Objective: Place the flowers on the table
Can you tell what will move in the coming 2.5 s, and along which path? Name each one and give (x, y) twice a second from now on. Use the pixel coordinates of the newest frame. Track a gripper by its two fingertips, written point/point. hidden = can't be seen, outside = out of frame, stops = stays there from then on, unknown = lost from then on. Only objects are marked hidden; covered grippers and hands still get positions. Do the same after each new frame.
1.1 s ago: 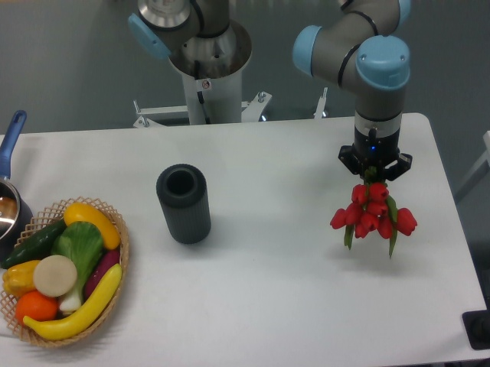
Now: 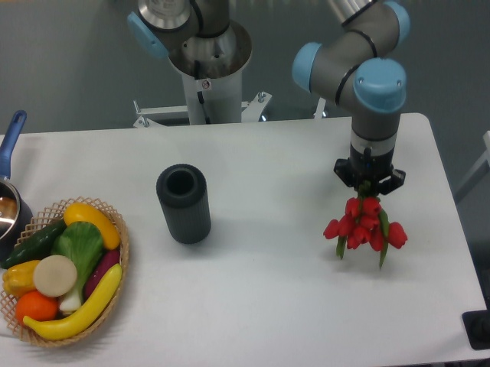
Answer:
red tulip bouquet: (365, 222) (361, 242) (358, 257) (356, 264) stops
robot gripper: (359, 190)/(372, 192) (357, 212)/(370, 215) (354, 228)/(370, 231) (353, 234)/(373, 238) (349, 232)/(382, 240) (345, 226)/(393, 240)

